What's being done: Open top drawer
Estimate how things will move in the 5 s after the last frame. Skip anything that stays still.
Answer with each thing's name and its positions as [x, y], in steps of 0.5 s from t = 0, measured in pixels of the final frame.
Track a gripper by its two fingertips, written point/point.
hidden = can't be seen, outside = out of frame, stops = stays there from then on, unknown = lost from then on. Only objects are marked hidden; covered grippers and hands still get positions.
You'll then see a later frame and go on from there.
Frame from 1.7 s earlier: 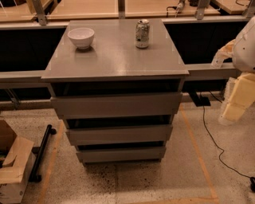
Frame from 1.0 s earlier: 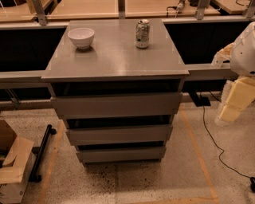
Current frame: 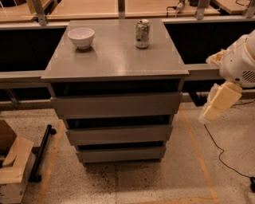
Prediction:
grey top drawer: [117, 98] [117, 98] [117, 98] [117, 98] [117, 98] [117, 98] [117, 98] [117, 98] [117, 99] [117, 101] [116, 104]
robot gripper: [207, 61]/[202, 121] [181, 68]/[178, 121] [161, 74]/[158, 120] [153, 79]/[149, 117] [151, 84]/[147, 120] [152, 88]/[148, 124] [154, 88]/[148, 122] [156, 86]/[149, 117] [156, 88]/[147, 118] [155, 95]/[146, 118] [149, 102]/[147, 110]

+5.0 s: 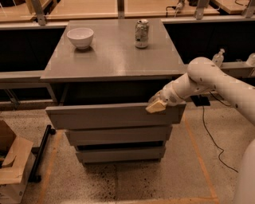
grey top drawer: [116, 104] [116, 104] [116, 104] [116, 106] [117, 109] [117, 111] [117, 113] [117, 114] [117, 114] [117, 117] [117, 124]
robot gripper: [149, 102]/[147, 110] [149, 102]/[146, 114] [148, 101]/[145, 118] [149, 102]/[145, 123] [154, 103]/[147, 128] [156, 104]/[148, 132] [156, 110]/[149, 136] [156, 116]/[151, 139] [156, 117]/[152, 140] [157, 123]/[155, 145] [163, 135]/[161, 156]

